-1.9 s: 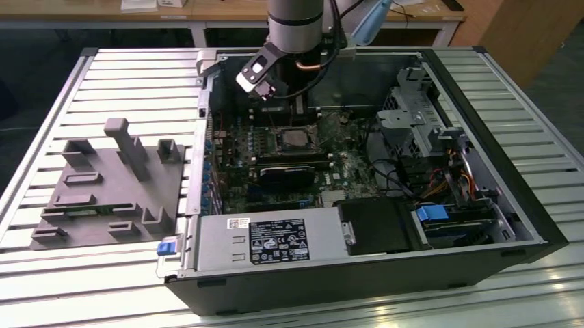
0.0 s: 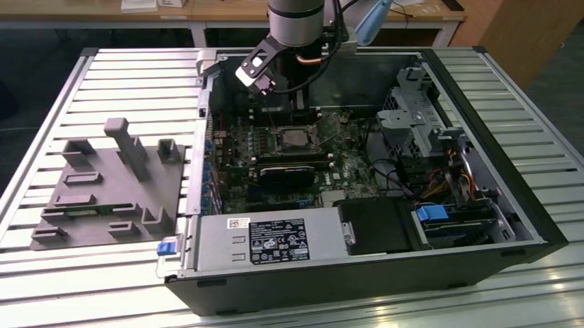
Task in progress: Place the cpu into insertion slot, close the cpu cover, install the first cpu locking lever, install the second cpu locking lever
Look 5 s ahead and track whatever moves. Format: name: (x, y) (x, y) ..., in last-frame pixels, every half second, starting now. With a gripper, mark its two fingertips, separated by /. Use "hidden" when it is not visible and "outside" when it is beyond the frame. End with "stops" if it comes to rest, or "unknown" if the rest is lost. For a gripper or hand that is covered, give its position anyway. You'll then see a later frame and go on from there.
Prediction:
gripper: (299, 126)/(299, 126) (299, 126)/(299, 126) (299, 124)/(299, 123) (299, 122)/(299, 122) (300, 122)/(300, 122) (302, 122)/(302, 122) (306, 122)/(306, 122) (310, 122)/(310, 121) (316, 121)/(316, 121) (321, 121)/(321, 121) (328, 121)/(328, 121)

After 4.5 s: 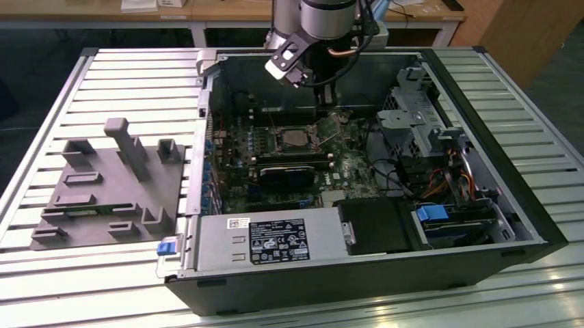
gripper: (321, 121)/(321, 121) (328, 121)/(328, 121) (335, 120)/(335, 120) (342, 120)/(342, 120) (347, 120)/(347, 120) (348, 122)/(348, 122) (349, 125)/(349, 125) (349, 127)/(349, 127) (349, 127)/(349, 127) (343, 128)/(343, 128) (339, 128)/(339, 128)

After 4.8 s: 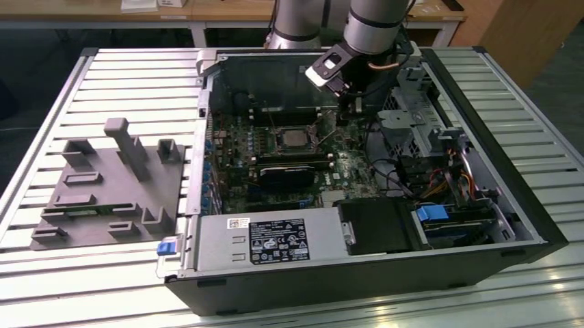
metal CPU socket cover: (325, 128) (324, 128) (323, 127) (318, 126) (313, 126) (301, 134) (296, 138) stops
gripper: (339, 128)/(339, 128) (339, 128)/(339, 128) (336, 128)/(336, 128) (329, 128)/(329, 128) (322, 129)/(322, 129) (316, 129)/(316, 129) (312, 129)/(312, 129) (308, 130)/(308, 130) (305, 130)/(305, 130) stops

